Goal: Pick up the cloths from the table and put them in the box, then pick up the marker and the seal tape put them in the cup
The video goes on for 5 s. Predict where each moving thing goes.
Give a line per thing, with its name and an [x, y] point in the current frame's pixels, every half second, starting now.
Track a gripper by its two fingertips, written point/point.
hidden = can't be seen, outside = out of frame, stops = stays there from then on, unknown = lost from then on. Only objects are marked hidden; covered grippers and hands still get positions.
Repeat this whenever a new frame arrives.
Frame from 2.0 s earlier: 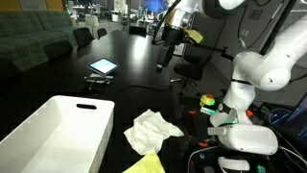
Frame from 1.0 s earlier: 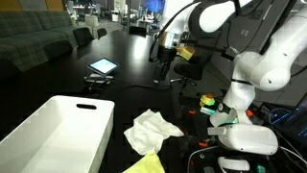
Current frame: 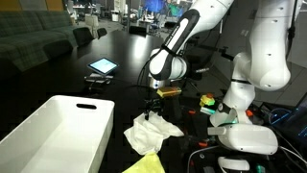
white cloth: [151, 132] [151, 132] [150, 131] [149, 130] [147, 129] [145, 120] [139, 104] [137, 92] [134, 79] [121, 72] [100, 69]
gripper: [159, 116]/[147, 120] [163, 122]/[150, 125] [162, 123]/[149, 124] [160, 123]/[147, 123] [153, 122]/[148, 122] [149, 108]/[148, 108] [140, 90]/[139, 90] [131, 75]/[130, 76] [131, 63]/[131, 64] [139, 45]/[139, 46] [123, 37]/[123, 38]

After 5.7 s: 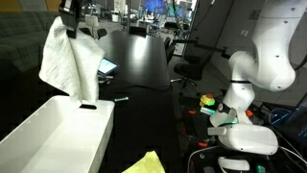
white cloth: [72, 64] [67, 116] [63, 153] stops
gripper: [71, 34]/[71, 35] [49, 51]/[48, 54] [52, 52]/[45, 65] [87, 65]/[82, 78] [115, 78]/[112, 87] [126, 78]/[126, 87] [126, 77]/[127, 86] [120, 83]/[122, 92] [117, 86]/[119, 95] [116, 90]/[118, 98] [115, 93]/[118, 100]

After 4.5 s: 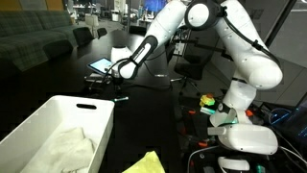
green marker: [120, 99] [120, 99] [120, 99] [119, 99] [119, 98] [118, 97] [118, 94] [117, 90] [117, 86] [116, 85] [110, 92]
gripper: [116, 90]/[118, 98] [115, 93]/[118, 100] [116, 95]/[118, 102] [116, 95]/[118, 102] [115, 95]/[118, 101] [115, 96]/[117, 99] [116, 95]/[116, 96] [114, 90]/[115, 91] [114, 86]/[115, 88] [113, 84]/[114, 86] [106, 89]/[107, 91]

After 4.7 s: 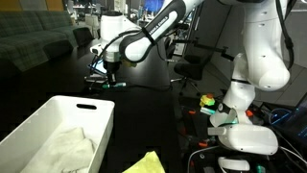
green marker: [114, 85] [107, 98] [101, 119] [94, 147] [94, 167] hidden hidden hidden hidden hidden hidden
gripper: [110, 85]/[111, 87] [102, 95]/[103, 98] [95, 117]/[96, 122] [86, 146]/[87, 152] [84, 168]/outside outside outside outside outside outside outside

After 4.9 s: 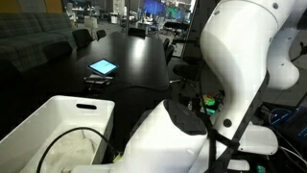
gripper: outside outside outside outside outside outside outside outside outside [119, 155]/outside [131, 155]/outside

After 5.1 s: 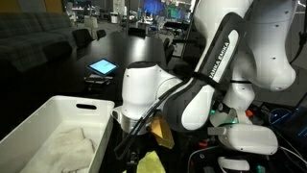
gripper: [133, 156]/outside [145, 169]/outside outside outside [155, 168]/outside [151, 165]/outside outside outside outside outside [148, 166]/[145, 167]

